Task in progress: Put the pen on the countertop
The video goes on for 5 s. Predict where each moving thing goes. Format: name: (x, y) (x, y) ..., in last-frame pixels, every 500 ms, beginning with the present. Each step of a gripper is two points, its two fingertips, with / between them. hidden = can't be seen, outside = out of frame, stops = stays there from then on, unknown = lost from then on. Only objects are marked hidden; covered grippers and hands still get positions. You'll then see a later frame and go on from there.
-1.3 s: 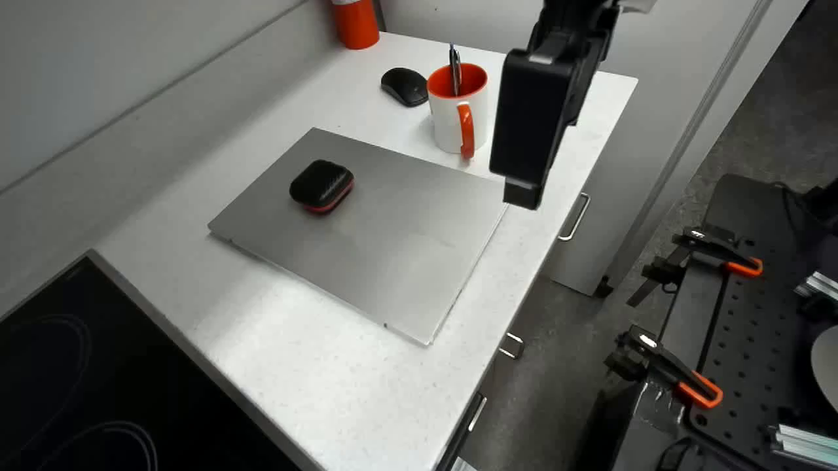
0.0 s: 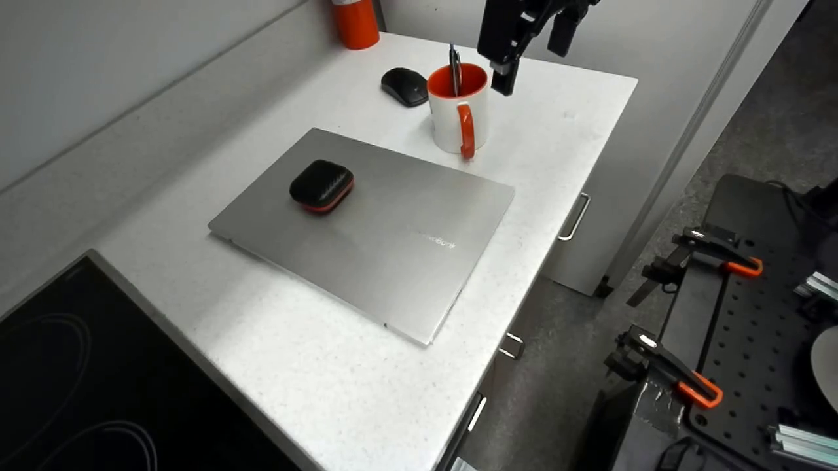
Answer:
black pen: (456, 86) (456, 86) (456, 86) (456, 86) (456, 86) (456, 86) (453, 86) (453, 81) (451, 30) (509, 24) (557, 72)
gripper: (553, 52)/(503, 88) (545, 54)/(493, 88) (492, 48)/(433, 67) (485, 41)/(426, 51) (486, 50)/(429, 61) (476, 56)/(433, 64) (453, 52)/(443, 53) (451, 48)/(445, 49) outside outside (544, 30)/(538, 33)

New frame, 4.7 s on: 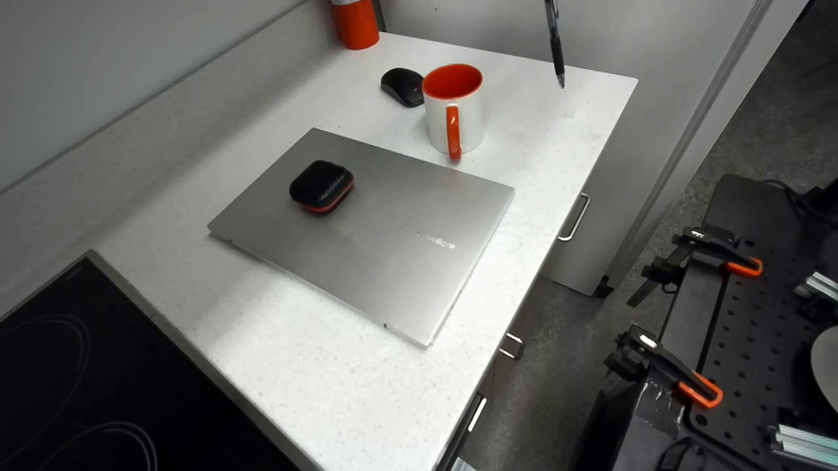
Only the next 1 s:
black pen: (555, 39) (555, 98) (521, 119)
gripper: outside (537, 62)/(531, 65) (523, 66)/(502, 74)

